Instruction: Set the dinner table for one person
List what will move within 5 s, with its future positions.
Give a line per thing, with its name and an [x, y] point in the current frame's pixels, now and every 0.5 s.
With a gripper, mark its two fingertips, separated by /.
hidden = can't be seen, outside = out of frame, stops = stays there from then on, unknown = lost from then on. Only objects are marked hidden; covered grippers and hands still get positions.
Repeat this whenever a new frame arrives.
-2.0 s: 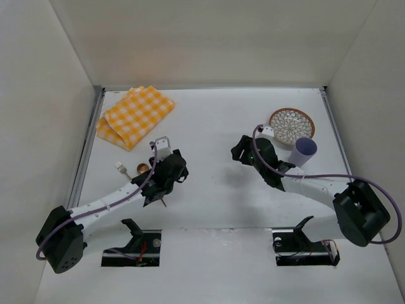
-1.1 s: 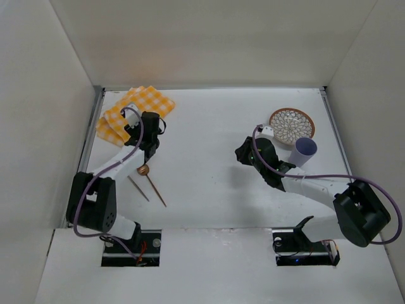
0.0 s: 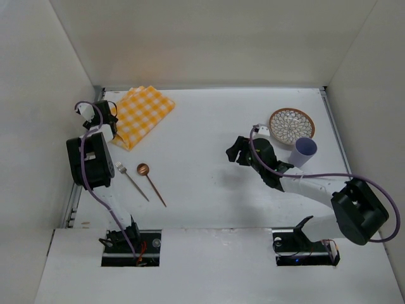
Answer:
yellow checkered cloth: [136, 117] [151, 113] [193, 116] [209, 140] [210, 142] [209, 143] [210, 143] [210, 144] [211, 144] [215, 142] [223, 142]
robot's left gripper: [103, 130]/[110, 122] [130, 126]/[131, 124] [178, 128]/[179, 126] [195, 155]/[200, 152] [173, 149]/[180, 144] [159, 162]/[166, 156] [162, 168]/[169, 163] [166, 175]/[177, 168] [181, 167]/[186, 164] [176, 162]/[177, 161] [163, 168]/[170, 163]
robot's right gripper: [227, 151]/[239, 152] [226, 152]/[238, 154] [227, 151]/[239, 152] [229, 149]/[241, 151] [216, 155]/[220, 155] [189, 151]/[201, 146] [188, 154]/[198, 148] [197, 146]/[198, 145] [215, 138]/[216, 138] [248, 142]/[249, 143] [261, 153]/[262, 154]

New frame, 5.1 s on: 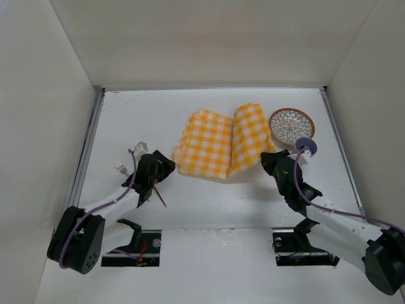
yellow checkered cloth: [224, 142] [225, 144] [217, 148] [211, 151] stops
robot's left gripper: [165, 169]/[174, 163] [185, 163]/[187, 162] [166, 162]/[168, 161] [161, 167]/[163, 165] [155, 165]/[160, 161] [190, 172]/[197, 170] [171, 175]/[177, 172] [168, 173]/[174, 169] [169, 172]/[175, 169] [164, 172]/[169, 168] [169, 166]/[175, 163]
robot's right gripper: [262, 153]/[263, 154] [263, 157]/[264, 158] [257, 165]/[258, 166] [255, 176]/[256, 177] [256, 172]/[267, 180] [254, 170]/[257, 172] [249, 173]/[252, 175] [251, 163]/[255, 166] [262, 174]/[262, 174] [264, 172]/[267, 176] [296, 142]/[303, 150]

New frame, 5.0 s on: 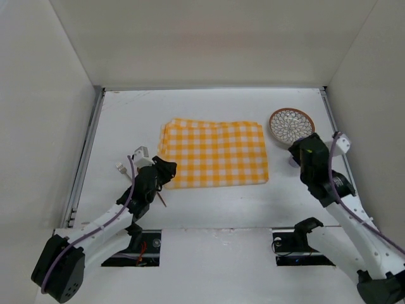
purple cup: [302, 152] [302, 152] [297, 151] [277, 121] [254, 124] stops
robot's left gripper: [169, 166]/[175, 163] [178, 169]/[185, 167] [177, 169]/[184, 167] [175, 168]/[182, 166] stops
robot's right gripper: [296, 142]/[304, 150] [309, 147]/[318, 156] [311, 153]/[311, 154] [292, 122]/[292, 123] [265, 119]/[265, 119] [261, 121]/[263, 122] [259, 115]/[271, 120] [289, 127]/[296, 133] [299, 139]/[304, 148] [297, 141]/[298, 144] [305, 141]/[305, 141]

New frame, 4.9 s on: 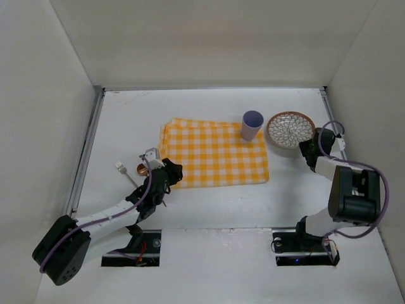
flower-patterned plate: [291, 130] [273, 98] [221, 141] [198, 148] [199, 151] [201, 151] stops
copper spoon: [151, 183] [151, 183] [151, 183] [151, 183] [151, 183] [151, 183] [151, 183] [151, 183] [151, 181] [162, 168] [221, 147]
robot's left gripper: [173, 167]/[180, 165] [172, 166]/[180, 164] [162, 164]/[169, 161] [160, 165]/[167, 162] [160, 166]/[167, 162] [160, 166]/[167, 163] [149, 169]/[157, 165] [144, 188]/[151, 184] [151, 188]/[153, 186] [157, 170]/[159, 168] [222, 150]/[224, 150]
robot's right gripper: [302, 143]/[302, 143] [288, 114]/[288, 114] [225, 152]/[225, 152] [216, 152]/[216, 152] [217, 155]/[217, 155] [217, 153]/[220, 156] [225, 149]/[235, 155] [236, 155]/[239, 155] [234, 160]/[240, 161] [241, 153]/[252, 155] [265, 149]/[275, 155]

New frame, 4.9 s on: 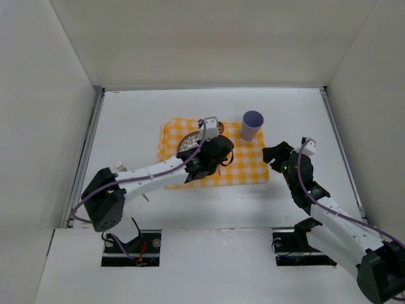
copper spoon: [218, 146] [232, 152] stops
silver fork: [132, 181] [132, 181] [132, 181] [132, 181] [132, 181] [132, 181] [132, 180] [136, 172] [169, 152] [171, 154] [171, 155]
robot's left gripper: [218, 150]/[220, 150] [233, 155]/[235, 154] [232, 156]/[239, 155] [170, 145]/[180, 139] [128, 182]/[135, 174] [132, 186]/[137, 180] [135, 185]/[137, 183] [138, 175]/[140, 174] [168, 158]/[171, 158] [170, 157]/[172, 157] [168, 159]/[174, 159]

